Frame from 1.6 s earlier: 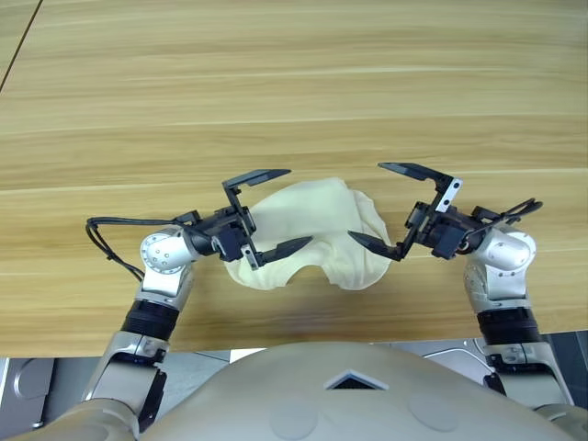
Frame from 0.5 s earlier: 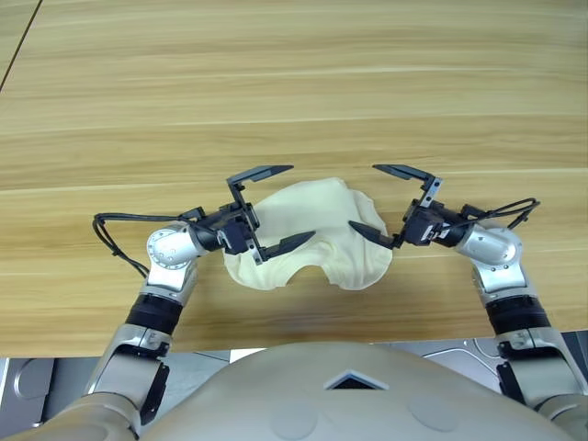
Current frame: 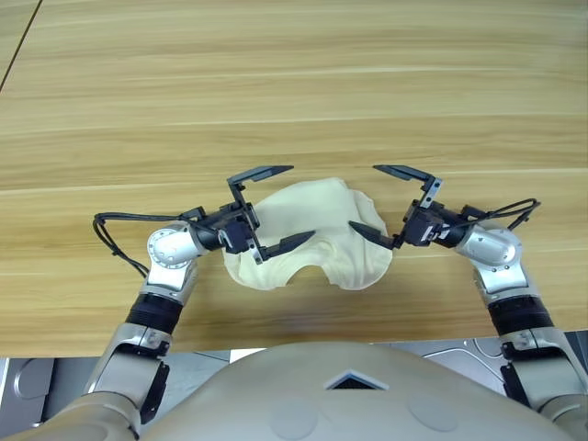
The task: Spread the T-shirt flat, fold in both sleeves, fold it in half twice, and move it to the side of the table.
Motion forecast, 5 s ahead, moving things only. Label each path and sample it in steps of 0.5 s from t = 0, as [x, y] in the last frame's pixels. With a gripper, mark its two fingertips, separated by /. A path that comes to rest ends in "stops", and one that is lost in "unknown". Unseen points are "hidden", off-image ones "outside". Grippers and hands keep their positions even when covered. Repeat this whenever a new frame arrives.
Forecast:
pale yellow T-shirt: [311, 236] [311, 235] [312, 235] [312, 234] [312, 227] [307, 220] [280, 217] [275, 216] [275, 216] [276, 214] [280, 206]
left gripper: [294, 166]/[316, 232] [284, 175]/[301, 234] [274, 183]/[285, 237] [265, 192]/[270, 240] [257, 184]/[262, 231] [244, 177]/[251, 224] [210, 173]/[222, 221] [214, 174]/[232, 233] [235, 242]/[232, 290] [220, 233]/[218, 267] [226, 206]/[225, 229]
right gripper: [372, 166]/[348, 220] [379, 161]/[354, 217] [387, 155]/[360, 213] [394, 150]/[367, 209] [396, 156]/[375, 208] [400, 161]/[385, 208] [413, 163]/[396, 210] [400, 180]/[383, 232] [360, 212]/[361, 255] [354, 215]/[357, 245] [361, 197]/[363, 218]

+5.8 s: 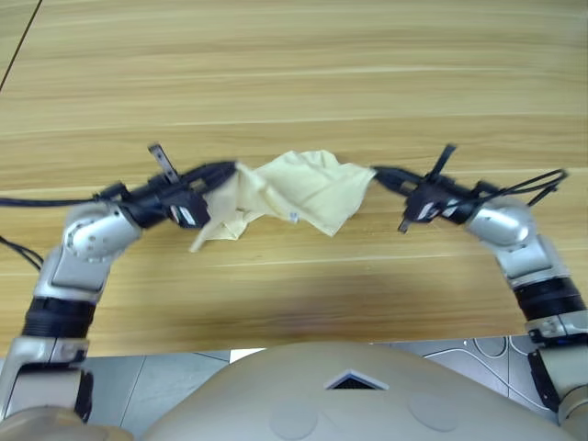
pale yellow T-shirt: [288, 194] [320, 254] [314, 158] [306, 62] [310, 144] [311, 189] [308, 205] [306, 212] [306, 212] [313, 209] [320, 207]
left gripper: [236, 163]/[236, 167] [181, 237]/[178, 245] outside [148, 62]/[152, 67] [204, 187]/[205, 193] [224, 260]/[223, 266] [226, 282]/[225, 297] [238, 306]/[238, 341] [223, 232]/[236, 265] [220, 218]/[235, 249] [198, 212]/[204, 247]
right gripper: [371, 167]/[372, 175] [456, 212]/[465, 226] outside [478, 59]/[473, 65] [416, 171]/[417, 178] [404, 254]/[407, 261] [402, 279]/[403, 298] [420, 258]/[408, 302] [434, 201]/[412, 247] [450, 186]/[424, 232] [483, 152]/[437, 203]

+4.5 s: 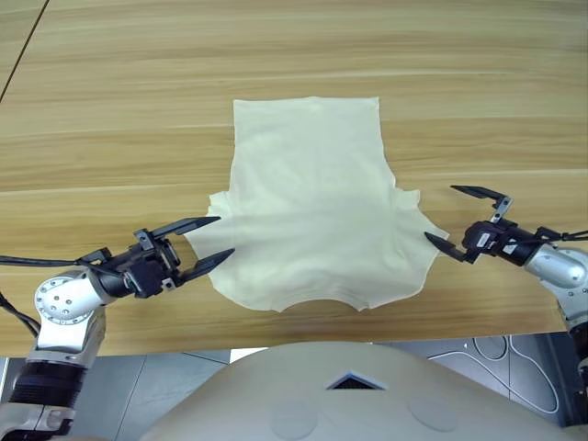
pale yellow T-shirt: [313, 209] [320, 207] [322, 207] [322, 207] [322, 207] [322, 206] [324, 205] [326, 204] stops
left gripper: [220, 218]/[235, 249] [198, 212]/[204, 247] [202, 214]/[200, 253] [211, 234]/[209, 258] [208, 243]/[206, 252] [212, 241]/[211, 246] [231, 236]/[229, 242] [255, 234]/[253, 239] [267, 229]/[266, 236] [277, 223]/[276, 233] [286, 218]/[286, 230]
right gripper: [450, 186]/[424, 232] [483, 152]/[437, 203] [471, 150]/[425, 203] [457, 155]/[414, 208] [452, 157]/[410, 211] [451, 157]/[408, 212] [448, 157]/[406, 212] [445, 156]/[404, 212] stops

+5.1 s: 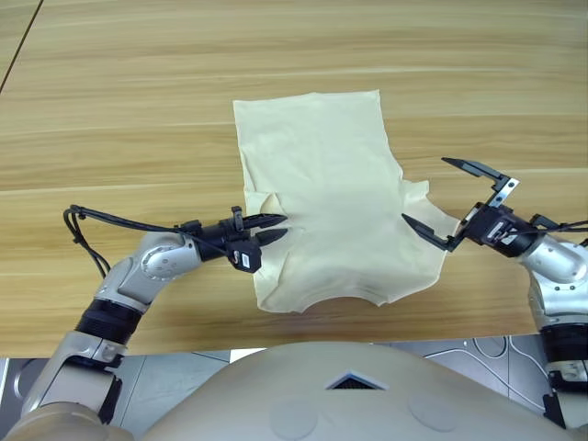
left gripper: [288, 217]/[288, 230] [287, 189]/[290, 222] [286, 186]/[291, 222] [286, 183]/[291, 220] [287, 184]/[292, 222] [289, 185]/[293, 223] [290, 184]/[295, 222] [289, 185]/[293, 222] [286, 185]/[292, 227] [282, 186]/[292, 232] [257, 219]/[261, 270]
right gripper: [441, 158]/[401, 214] [532, 141]/[494, 192] [475, 186]/[458, 232] [458, 199]/[451, 231] [453, 219]/[454, 230] [442, 214]/[447, 222] [421, 208]/[427, 218] [385, 222]/[392, 229] [405, 188]/[400, 211] [439, 142]/[419, 184] [458, 167]/[441, 218]

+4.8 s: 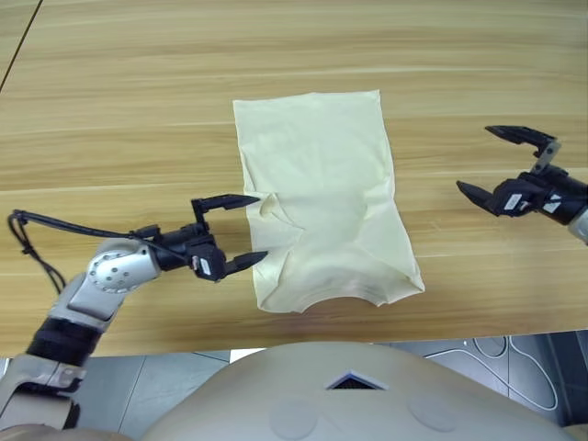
pale yellow T-shirt: [322, 200] [322, 201] [321, 202] [321, 202] [322, 202] [322, 202] [322, 202] [322, 202] [322, 206] [323, 225] [328, 230]
left gripper: [261, 198]/[268, 252] [252, 249]/[250, 297] [258, 255]/[254, 295] [259, 266]/[256, 297] [262, 276]/[258, 304] [266, 282]/[261, 309] [269, 284]/[264, 310] [268, 289]/[264, 306] [262, 295]/[260, 301] [249, 299]/[247, 306] [255, 283]/[253, 291]
right gripper: [485, 128]/[456, 181] [417, 225]/[418, 273] [409, 237]/[413, 287] [422, 244]/[421, 293] [424, 250]/[421, 299] [413, 255]/[412, 297] [405, 267]/[408, 291] [405, 275]/[409, 288] [405, 282]/[410, 292] [404, 301]/[410, 313] [407, 277]/[413, 289]

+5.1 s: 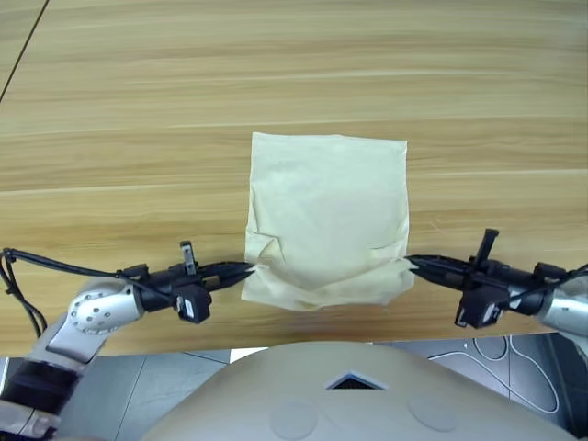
pale yellow T-shirt: [327, 220] [329, 196] [328, 186] [323, 175] [323, 182] [321, 209] [319, 236] [319, 233] [320, 226] [318, 223] [304, 214]
left gripper: [255, 264]/[254, 271] [260, 159]/[263, 165] [266, 122]/[269, 128] [257, 112]/[263, 119] [248, 117]/[260, 130] [215, 98]/[232, 110] [182, 80]/[205, 90] [234, 104]/[252, 123] [272, 137]/[280, 156] [277, 141]/[284, 159] [236, 134]/[245, 152]
right gripper: [404, 257]/[409, 269] [415, 169]/[411, 178] [406, 129]/[399, 140] [400, 128]/[391, 141] [393, 132]/[373, 163] [388, 175]/[368, 222] [382, 218]/[363, 281] [365, 121]/[337, 181] [364, 97]/[338, 145] [387, 77]/[350, 122] [382, 93]/[345, 149]

